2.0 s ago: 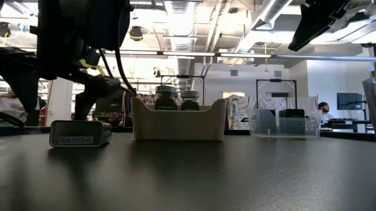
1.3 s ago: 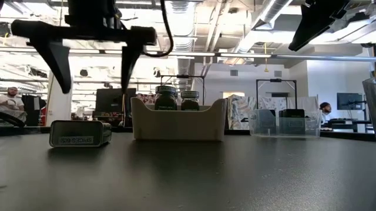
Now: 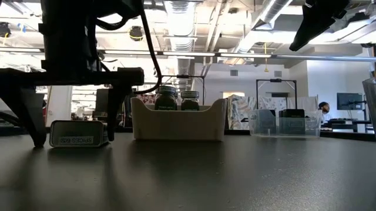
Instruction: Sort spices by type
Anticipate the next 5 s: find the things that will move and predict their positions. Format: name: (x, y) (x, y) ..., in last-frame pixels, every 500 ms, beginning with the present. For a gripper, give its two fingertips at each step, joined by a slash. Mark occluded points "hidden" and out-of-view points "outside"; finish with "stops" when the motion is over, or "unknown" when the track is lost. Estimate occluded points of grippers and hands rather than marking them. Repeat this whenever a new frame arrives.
rectangular metal spice tin: (80, 134) (73, 134) (65, 112) (58, 91) (94, 59) (131, 27) (164, 2) (185, 7) (192, 11) (195, 12) (192, 17)
robot's left gripper: (41, 152)/(106, 146) (40, 158)/(98, 154) (40, 154)/(88, 152) (38, 108)/(76, 104) (104, 50)/(122, 41) (138, 27)/(146, 33) (166, 0)/(172, 6) (179, 7)/(186, 13) (183, 16)/(192, 23) (184, 17)/(194, 23) (184, 24)/(193, 30)
robot's right gripper: (289, 51)/(292, 51) (289, 51)/(292, 51) (288, 51)/(291, 51) (283, 47)/(288, 49) (243, 16)/(256, 33) outside outside outside outside/(218, 9) outside/(215, 11) outside/(209, 18)

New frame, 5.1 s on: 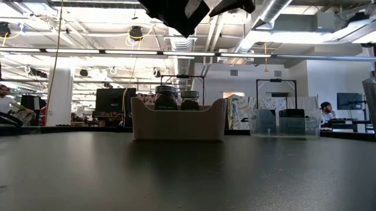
rectangular metal spice tin: (191, 18) (190, 21) (192, 18) (191, 19) (191, 19) (193, 21) (197, 24) (213, 31) (223, 33) (210, 23) (190, 9)
robot's left gripper: (183, 26)/(192, 31) (182, 27)/(192, 33) (183, 25)/(193, 31) (183, 26)/(192, 32) (182, 26)/(192, 32) (182, 27)/(193, 32) (180, 27)/(194, 34) (174, 24)/(180, 41) (192, 49)/(195, 43) (194, 46)/(203, 38) (197, 42)/(205, 33)
robot's right gripper: outside/(210, 17) outside/(209, 15) (191, 6)/(204, 24) (191, 4)/(203, 21) (194, 7)/(201, 16) (194, 7)/(201, 17) (197, 11)/(204, 20) (219, 17)/(226, 24) (240, 34)/(246, 39) (216, 13)/(221, 21) (196, 6)/(201, 15)

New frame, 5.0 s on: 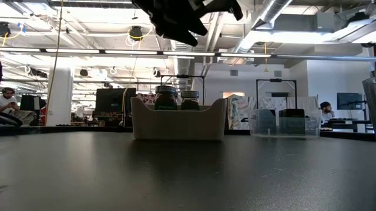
rectangular metal spice tin: (190, 9) (231, 28) (273, 47) (282, 67) (281, 83) (282, 96) (280, 107) (278, 116) (277, 119) stops
robot's left gripper: (197, 42)/(205, 33) (172, 43)/(176, 31) (141, 31)/(136, 7) (144, 44)/(141, 22) (147, 47)/(147, 23) (147, 47)/(148, 25) stops
robot's right gripper: (196, 6)/(201, 15) (225, 23)/(231, 29) (273, 32)/(277, 36) (287, 53)/(289, 57) (283, 76)/(282, 76) (286, 88)/(281, 88) (280, 97)/(275, 97) (280, 109)/(274, 109) (278, 112)/(273, 111) stops

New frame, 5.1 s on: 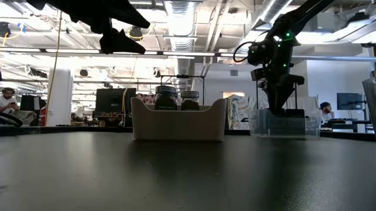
robot's left gripper: (146, 48)/(149, 26) (146, 49)/(149, 25) (146, 49)/(149, 25) (146, 49)/(149, 25) (146, 49)/(149, 26) (146, 49)/(149, 26) (146, 49)/(149, 26) (146, 49)/(148, 27) (142, 55)/(145, 37) (134, 44)/(141, 26) (137, 31)/(149, 6)
robot's right gripper: (276, 112)/(270, 111) (275, 112)/(269, 111) (275, 112)/(270, 111) (275, 112)/(269, 111) (274, 94)/(270, 93) (263, 68)/(272, 73) (256, 44)/(267, 53) (256, 39)/(270, 51) (254, 43)/(269, 56) (257, 40)/(268, 50) (289, 12)/(291, 26)

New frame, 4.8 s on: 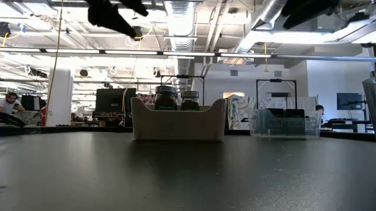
robot's left gripper: (136, 35)/(145, 16) (101, 36)/(126, 12) outside outside outside outside outside outside outside outside outside
robot's right gripper: (274, 20)/(279, 33) (308, 18)/(307, 36) (328, 8)/(317, 30) outside/(317, 22) outside/(316, 22) outside/(313, 24) outside/(312, 24) outside/(312, 24) outside/(312, 24) outside/(311, 21) outside/(311, 21)

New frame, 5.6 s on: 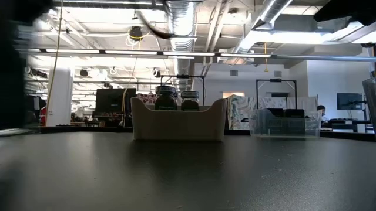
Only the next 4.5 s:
glass oregano jar with green label: (6, 82) (70, 79) (134, 76) (134, 96) (130, 101) (134, 100) (138, 103) (142, 105) stops
robot's left gripper: (7, 69)/outside (160, 76)/(144, 73) (179, 63)/(147, 68) (151, 86)/(119, 91) (146, 88)/(110, 93) (154, 88)/(118, 93) (162, 88)/(114, 94) (161, 63)/(116, 61) (106, 58)/(62, 37) (88, 64)/(70, 51)
robot's right gripper: outside/(313, 21) outside/(311, 15) outside/(307, 18) outside/(299, 23) outside/(299, 23) outside/(299, 23) outside/(300, 24) outside/(300, 27) (274, 15)/(279, 36) (245, 24)/(257, 43)

